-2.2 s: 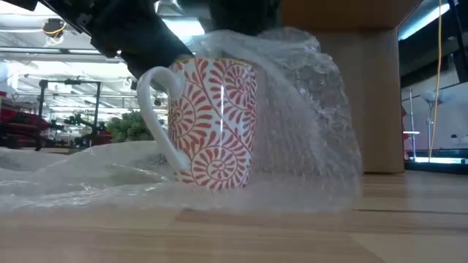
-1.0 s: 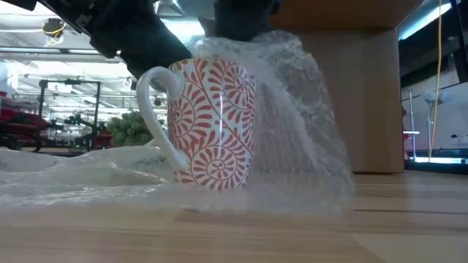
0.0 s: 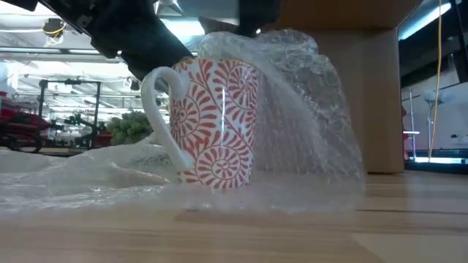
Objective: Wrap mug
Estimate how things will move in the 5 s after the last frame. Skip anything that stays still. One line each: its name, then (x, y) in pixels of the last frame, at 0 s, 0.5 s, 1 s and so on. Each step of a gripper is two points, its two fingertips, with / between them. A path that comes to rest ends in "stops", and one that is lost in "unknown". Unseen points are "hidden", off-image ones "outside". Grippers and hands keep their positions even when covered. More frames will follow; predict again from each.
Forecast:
red and white patterned mug: (210, 123) (210, 123) (188, 121) (175, 119) (183, 119) (194, 118) (201, 120) (202, 121) stops
clear bubble wrap sheet: (209, 145) (209, 145) (175, 135) (154, 128) (163, 130) (179, 135) (190, 143) (190, 145) (187, 145) (182, 146) (178, 145)
left gripper: (186, 101)/(205, 85) (186, 101)/(205, 85) (175, 103)/(192, 89) (170, 104)/(185, 91) (172, 103)/(187, 89) (175, 98)/(191, 83) (179, 94)/(197, 79) stops
right gripper: (242, 39)/(252, 40) (240, 51)/(252, 54) (229, 68)/(240, 71) (216, 64)/(227, 67) (217, 69)/(228, 71) (223, 71)/(234, 74) (225, 75)/(237, 78) (223, 76)/(235, 79) (217, 77)/(229, 80) (217, 79)/(228, 81) (226, 71)/(237, 73)

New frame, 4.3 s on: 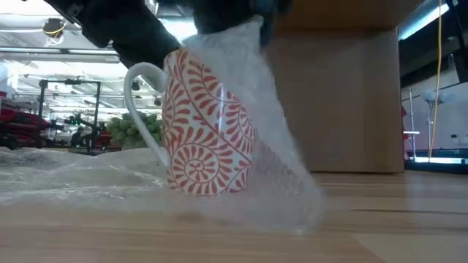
clear bubble wrap sheet: (184, 146) (180, 145) (175, 145) (177, 145) (180, 145) (183, 145) (183, 145) (183, 145) (183, 146) (177, 142) (156, 128)
left gripper: (180, 94)/(198, 77) (180, 94)/(198, 79) (180, 94)/(197, 80) (146, 97)/(159, 87) (112, 101)/(121, 95) (78, 104)/(83, 102) (60, 119)/(68, 118) (59, 132)/(69, 131) (41, 167)/(55, 166) (63, 143)/(72, 142) (105, 63)/(112, 61)
right gripper: (213, 82)/(224, 84) (222, 74)/(233, 76) (232, 66)/(242, 69) (266, 70)/(274, 74) (300, 74)/(307, 78) (333, 78)/(339, 83) (332, 126)/(339, 132) (331, 133)/(339, 141) (330, 133)/(338, 141) (329, 132)/(337, 139) (325, 129)/(333, 136)

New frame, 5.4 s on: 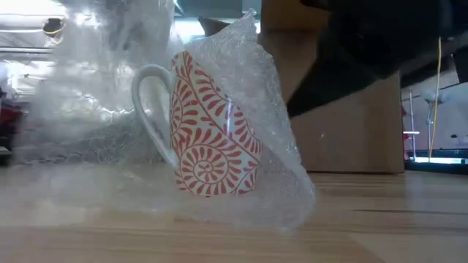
red and white patterned mug: (209, 123) (209, 123) (209, 123) (208, 123) (209, 123) (210, 123) (209, 123) (209, 123) (222, 117) (225, 117) (218, 121)
clear bubble wrap sheet: (161, 116) (161, 117) (151, 112) (151, 112) (151, 112) (151, 112) (149, 112) (148, 112) (161, 114) (165, 114) (157, 113)
left gripper: (134, 45)/(143, 42) (172, 76)/(181, 70) (184, 92)/(194, 85) (184, 92)/(194, 85) (182, 75)/(191, 68) (181, 65)/(190, 58) (182, 67)/(191, 60) (183, 70)/(192, 62) (165, 64)/(175, 56) (179, 59)/(190, 51) (184, 65)/(195, 57)
right gripper: (280, 113)/(286, 121) (260, 110)/(267, 119) (253, 87)/(261, 96) (222, 66)/(236, 75) (232, 74)/(249, 82) (238, 78)/(255, 87) (236, 77)/(254, 87) (235, 77)/(253, 86) (251, 79)/(266, 89) (256, 80)/(270, 90) (240, 76)/(255, 83)

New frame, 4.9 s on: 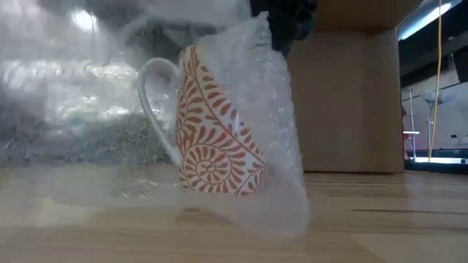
red and white patterned mug: (216, 121) (227, 121) (228, 121) (230, 121) (237, 121) (238, 120) (239, 119) (239, 118) (248, 116) (241, 122) (241, 121)
clear bubble wrap sheet: (153, 112) (173, 115) (175, 115) (178, 117) (197, 122) (203, 123) (212, 122) (216, 122) (231, 119) (241, 121) (251, 108)
left gripper: (183, 62)/(194, 54) (187, 79)/(199, 70) (188, 79)/(200, 70) (191, 80)/(202, 72) (211, 65)/(222, 57) (208, 82)/(221, 72) (208, 81)/(221, 70) (208, 80)/(221, 69) (193, 69)/(214, 51) (122, 85)/(139, 60) (191, 65)/(214, 45)
right gripper: (241, 80)/(255, 88) (239, 56)/(253, 62) (241, 56)/(255, 62) (255, 74)/(271, 82) (258, 66)/(274, 73) (257, 61)/(273, 68) (259, 54)/(275, 60) (258, 45)/(274, 52) (257, 68)/(275, 73) (246, 65)/(263, 69) (248, 68)/(264, 72)

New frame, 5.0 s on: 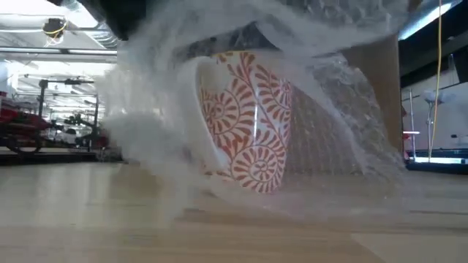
red and white patterned mug: (241, 121) (242, 121) (244, 121) (251, 120) (251, 119) (250, 118) (245, 116) stops
clear bubble wrap sheet: (251, 108) (254, 114) (257, 120) (258, 121) (275, 122) (282, 124) (278, 124) (277, 125) (282, 127) stops
left gripper: (191, 65)/(214, 45) (197, 81)/(220, 61) (202, 97)/(227, 77) (211, 100)/(234, 82) (212, 100)/(234, 82) (216, 101)/(237, 82) (211, 99)/(232, 82) (209, 98)/(230, 81) (210, 100)/(234, 83) (212, 100)/(237, 82) (213, 100)/(238, 82)
right gripper: (248, 68)/(264, 72) (259, 62)/(275, 66) (270, 57)/(286, 61) (278, 70)/(292, 76) (269, 76)/(284, 80) (255, 78)/(269, 82) (247, 78)/(262, 81) (250, 63)/(263, 66) (255, 79)/(269, 81) (263, 63)/(275, 65) (296, 54)/(307, 56)

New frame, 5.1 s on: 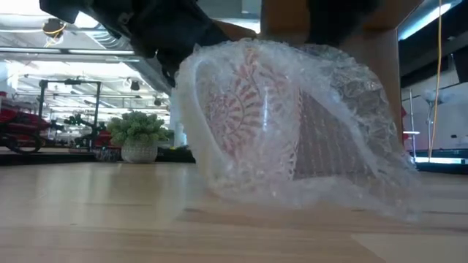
red and white patterned mug: (247, 115) (244, 115) (234, 112) (221, 106) (221, 105) (231, 102) (246, 104) (259, 117) stops
clear bubble wrap sheet: (283, 126) (283, 126) (242, 121) (173, 111) (164, 117) (205, 128) (277, 117) (255, 124) (247, 127) stops
left gripper: (213, 100)/(238, 82) (209, 92)/(236, 74) (193, 78)/(220, 59) (170, 59)/(195, 40) (144, 57)/(169, 39) (114, 93)/(137, 77) (138, 119)/(161, 103) (189, 147)/(209, 140) (186, 96)/(202, 90) (197, 88)/(216, 76) (216, 94)/(239, 76)
right gripper: (309, 57)/(322, 59) (278, 67)/(294, 71) (260, 72)/(278, 79) (249, 73)/(269, 85) (252, 71)/(272, 84) (267, 65)/(286, 77) (279, 61)/(298, 71) (288, 78)/(305, 84) (285, 81)/(302, 86) (278, 70)/(293, 76) (270, 58)/(283, 63)

